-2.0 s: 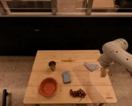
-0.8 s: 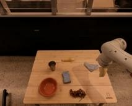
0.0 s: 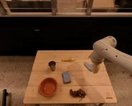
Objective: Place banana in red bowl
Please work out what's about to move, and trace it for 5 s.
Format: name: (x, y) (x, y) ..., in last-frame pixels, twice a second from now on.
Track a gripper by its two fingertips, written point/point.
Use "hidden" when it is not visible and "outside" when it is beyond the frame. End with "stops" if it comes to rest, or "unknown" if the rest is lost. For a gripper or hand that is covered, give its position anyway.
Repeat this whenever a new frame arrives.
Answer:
robot's right gripper: (95, 72)/(90, 58) (92, 70)/(86, 56) (88, 67)/(82, 53) (85, 64)/(79, 51) (84, 62)/(78, 50) (82, 60)/(77, 48) (80, 58)/(75, 46) (79, 57)/(73, 45) (77, 56)/(71, 45) (76, 56)/(70, 45) (75, 56)/(69, 45)

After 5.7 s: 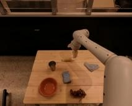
robot's right gripper: (73, 57)/(68, 46) (73, 58)/(68, 47) (72, 59)/(67, 49) (72, 60)/(67, 50) (72, 61)/(67, 51) (71, 59)/(68, 54) (71, 60)/(68, 54) (70, 55)/(69, 54) (70, 54)/(69, 53) (71, 58)/(67, 51) (71, 61)/(66, 51)

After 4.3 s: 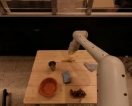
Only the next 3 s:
robot's right gripper: (71, 56)/(68, 51) (71, 60)/(66, 51) (71, 62)/(66, 53) (71, 63)/(67, 53) (72, 63)/(68, 55) (71, 61)/(69, 58) (70, 59)/(70, 58)

